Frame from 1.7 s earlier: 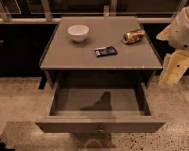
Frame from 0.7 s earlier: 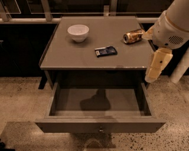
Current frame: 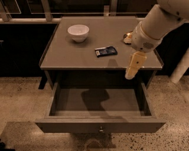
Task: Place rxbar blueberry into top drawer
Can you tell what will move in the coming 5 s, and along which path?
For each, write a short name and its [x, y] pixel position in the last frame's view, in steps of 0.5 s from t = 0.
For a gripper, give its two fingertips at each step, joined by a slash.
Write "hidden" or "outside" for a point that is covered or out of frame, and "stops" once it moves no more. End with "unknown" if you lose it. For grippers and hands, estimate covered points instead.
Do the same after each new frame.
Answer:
robot gripper: [129, 78]/[124, 41] [129, 77]/[127, 40] [126, 73]/[126, 40] [123, 66]/[125, 39] [119, 60]/[123, 38] [116, 61]/[120, 40] [112, 62]/[118, 42] [108, 63]/[114, 44] [102, 65]/[107, 46] [99, 64]/[104, 47] [99, 63]/[102, 48]

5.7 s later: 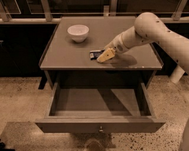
dark blue rxbar snack bar: [101, 55] [100, 56] [100, 56] [107, 56] [111, 65] [115, 78] [118, 85] [119, 88] [120, 92] [120, 93] [121, 95]
robot gripper: [99, 60]/[101, 51] [99, 60]/[100, 52] [99, 59]/[100, 53] [106, 59]/[107, 52] [111, 69]/[112, 62] [114, 82]/[116, 75] [117, 89]/[119, 82] [118, 92]/[120, 86] [119, 94]/[120, 89] [119, 95]/[121, 90] [120, 96]/[122, 92]

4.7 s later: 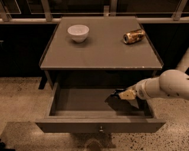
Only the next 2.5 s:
dark blue rxbar snack bar: [120, 93] [122, 95] [122, 96] [123, 96] [124, 97] [127, 100]
robot gripper: [119, 96]/[121, 91] [120, 97]/[122, 92] [121, 98]/[123, 93] [121, 98]/[123, 93] [123, 97]/[124, 93] [119, 102]/[125, 91]

